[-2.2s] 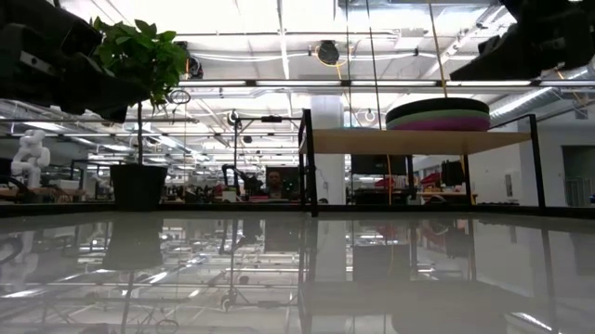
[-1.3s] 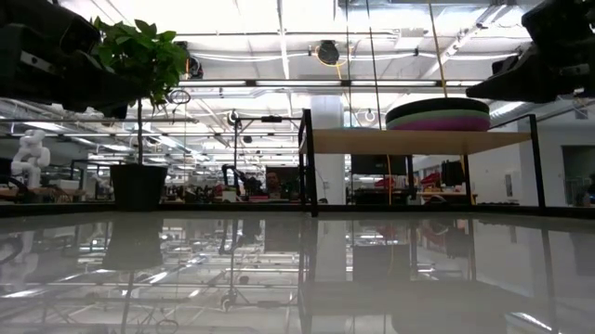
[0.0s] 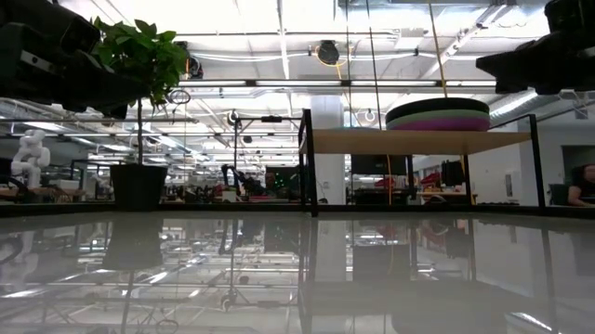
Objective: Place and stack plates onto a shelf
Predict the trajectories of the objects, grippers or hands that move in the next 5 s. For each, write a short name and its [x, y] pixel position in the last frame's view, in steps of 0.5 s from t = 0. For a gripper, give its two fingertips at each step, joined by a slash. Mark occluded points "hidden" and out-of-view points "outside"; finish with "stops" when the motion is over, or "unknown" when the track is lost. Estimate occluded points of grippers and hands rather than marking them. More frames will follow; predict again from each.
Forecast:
robot's left gripper: [148, 90]/[148, 90] [148, 89]/[148, 89] [149, 85]/[148, 85] [149, 86]/[148, 86] [147, 78]/[147, 77] [131, 61]/[131, 61] [116, 63]/[116, 63] [129, 65]/[129, 65] [137, 74]/[137, 74] [140, 72]/[140, 72] [140, 70]/[140, 70]
robot's right gripper: [480, 71]/[480, 71] [474, 71]/[474, 71] [466, 87]/[466, 87] [473, 87]/[473, 87] [472, 82]/[472, 82] stops

